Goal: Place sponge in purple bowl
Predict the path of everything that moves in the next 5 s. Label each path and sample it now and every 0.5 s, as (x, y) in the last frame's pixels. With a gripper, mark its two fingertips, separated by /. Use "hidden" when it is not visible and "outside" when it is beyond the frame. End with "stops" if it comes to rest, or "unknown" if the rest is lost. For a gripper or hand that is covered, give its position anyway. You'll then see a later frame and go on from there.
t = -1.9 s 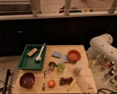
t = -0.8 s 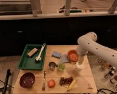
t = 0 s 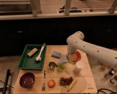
robot's right gripper: (71, 62)/(68, 50) (67, 61)/(65, 50) (62, 61)/(61, 50) (59, 61)/(58, 51) (57, 61)/(56, 50) (55, 59)/(54, 51) (54, 56)/(53, 54) (53, 57)/(53, 54) (57, 60)/(57, 51) (56, 60)/(57, 51) (55, 60)/(57, 50)

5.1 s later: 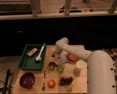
blue sponge: (57, 55) (57, 55) (56, 55) (55, 54) (54, 54) (53, 53) (51, 52) (49, 55) (47, 57) (44, 59) (42, 61)
robot's right gripper: (56, 59)/(57, 50) (56, 57)/(57, 52) (56, 55)/(57, 55) (56, 54)/(56, 53) (55, 51)/(55, 50) (53, 52)/(53, 51) (51, 53)/(51, 52) (49, 54)/(49, 53) (46, 55)/(46, 54) (43, 57)/(42, 56) (40, 60)/(40, 59)

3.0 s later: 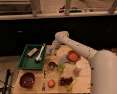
blue sponge: (51, 52) (49, 55) (47, 57) (44, 59) (42, 61) (40, 63) (37, 65) (35, 67) (33, 69) (30, 71) (28, 73)
robot's right gripper: (51, 53)/(51, 52) (49, 54)/(49, 53) (46, 55)/(46, 54) (43, 57)/(42, 56) (40, 60)/(40, 59) (39, 62)/(38, 61) (36, 64)/(36, 64) (34, 66)/(33, 66) (31, 69)/(30, 68) (30, 71)/(29, 71) (29, 73)/(28, 72)

